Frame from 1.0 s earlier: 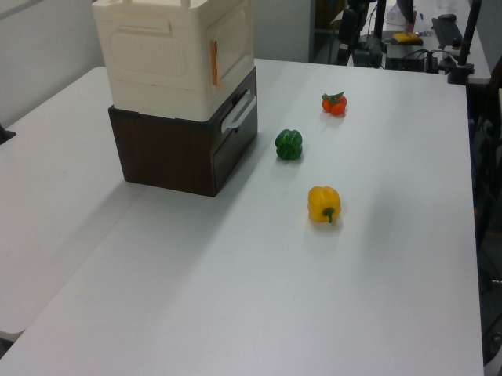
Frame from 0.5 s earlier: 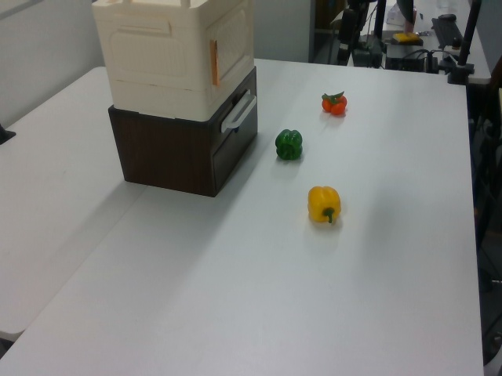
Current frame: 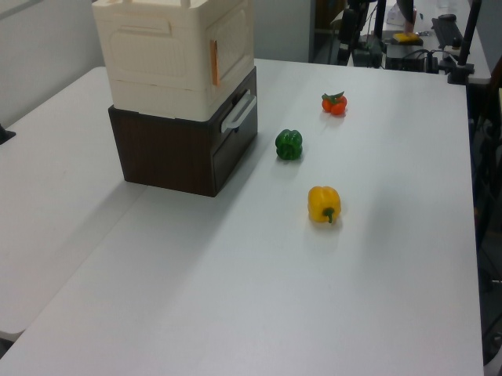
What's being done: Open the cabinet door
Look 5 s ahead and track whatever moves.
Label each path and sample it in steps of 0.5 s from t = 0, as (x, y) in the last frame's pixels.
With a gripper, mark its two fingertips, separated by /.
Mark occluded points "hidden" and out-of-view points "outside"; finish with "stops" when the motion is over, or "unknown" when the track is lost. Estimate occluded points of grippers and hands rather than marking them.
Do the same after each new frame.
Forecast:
cream cabinet door with orange handle: (230, 45) (230, 45) (230, 45) (230, 45) (230, 45) (228, 45) (227, 45) (229, 46) (240, 47) (265, 45) (288, 39)
gripper: (349, 53)/(340, 65) (326, 48)/(318, 60) (277, 44)/(269, 55) (239, 49)/(233, 55) (219, 47)/(212, 53) (210, 46)/(204, 52) (206, 50)/(204, 52) (207, 50)/(205, 52) (234, 53)/(232, 55) (285, 52)/(283, 54) (330, 55)/(329, 56)

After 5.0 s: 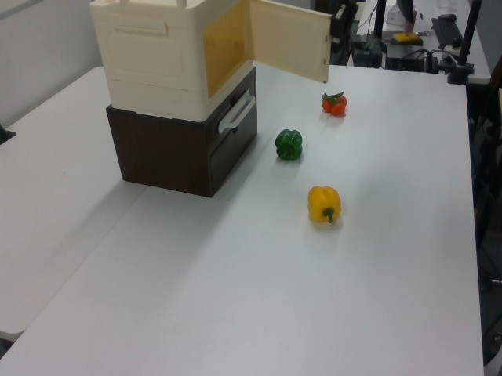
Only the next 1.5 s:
cream cabinet door with orange handle: (289, 38) (297, 33) (300, 29) (300, 27)
gripper: (332, 55)/(330, 56) (379, 36)/(373, 43) (378, 29)/(370, 39) (345, 48)/(337, 57)

